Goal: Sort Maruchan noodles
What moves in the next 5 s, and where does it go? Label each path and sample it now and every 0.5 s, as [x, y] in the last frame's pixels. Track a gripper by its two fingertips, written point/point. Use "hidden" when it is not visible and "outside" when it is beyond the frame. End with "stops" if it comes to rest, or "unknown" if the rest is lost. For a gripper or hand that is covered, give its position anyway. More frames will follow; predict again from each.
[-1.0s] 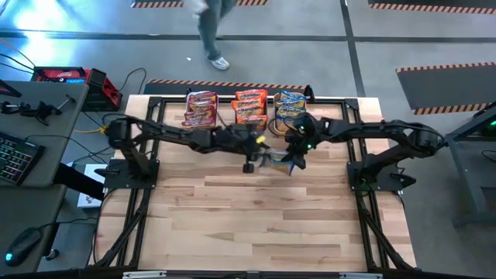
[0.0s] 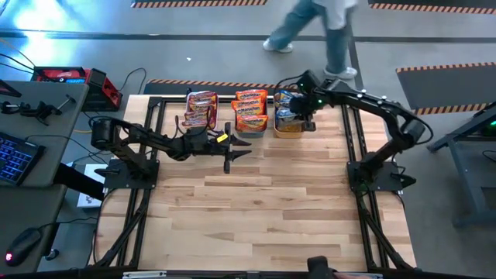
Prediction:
robot's left gripper: [252, 145]/[252, 151] [251, 145]/[252, 151] [251, 145]/[252, 151] [251, 146]/[251, 151] [251, 146]/[251, 151] [250, 141]/[251, 146] [247, 137]/[248, 143] [230, 140]/[230, 145] [213, 141]/[214, 147] [209, 142]/[209, 148] [205, 139]/[206, 144]
robot's right gripper: [295, 118]/[294, 115] [292, 124]/[291, 121] [291, 126]/[291, 121] [293, 127]/[293, 117] [286, 111]/[287, 110] [289, 115]/[289, 115] [287, 111]/[287, 111] [286, 124]/[286, 124] [282, 136]/[282, 136] [294, 142]/[294, 142] [309, 143]/[309, 143]

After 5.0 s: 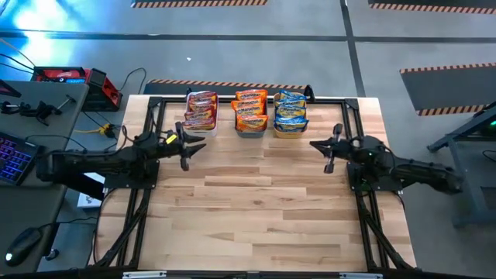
robot's left gripper: [205, 139]/[206, 144] [199, 135]/[201, 140] [193, 135]/[194, 139] [193, 133]/[194, 138] [193, 134]/[194, 138] [193, 134]/[194, 138] [195, 138]/[196, 142] stops

